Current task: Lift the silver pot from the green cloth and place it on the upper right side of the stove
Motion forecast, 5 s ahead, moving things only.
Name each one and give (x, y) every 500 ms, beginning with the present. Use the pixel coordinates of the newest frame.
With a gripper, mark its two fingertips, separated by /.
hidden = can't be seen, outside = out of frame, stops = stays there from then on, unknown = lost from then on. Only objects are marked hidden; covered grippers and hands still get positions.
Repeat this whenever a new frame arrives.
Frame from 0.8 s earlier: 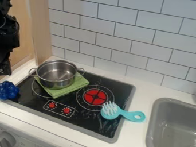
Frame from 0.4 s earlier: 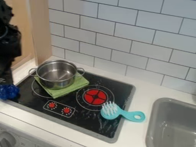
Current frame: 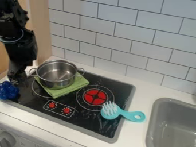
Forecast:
silver pot: (57, 74) (57, 74) (57, 74) (57, 74) (59, 73) (67, 67) (101, 67) (137, 72) (141, 84) (140, 89) (140, 89)
black robot gripper: (19, 86)/(24, 79) (35, 87)/(40, 79) (51, 89)/(56, 79) (53, 89)/(58, 81) (54, 88)/(57, 82) (60, 82)/(62, 78) (92, 84)/(95, 79) (125, 90)/(129, 85) (131, 100)/(135, 94) (130, 104)/(135, 95) (127, 98)/(133, 87)

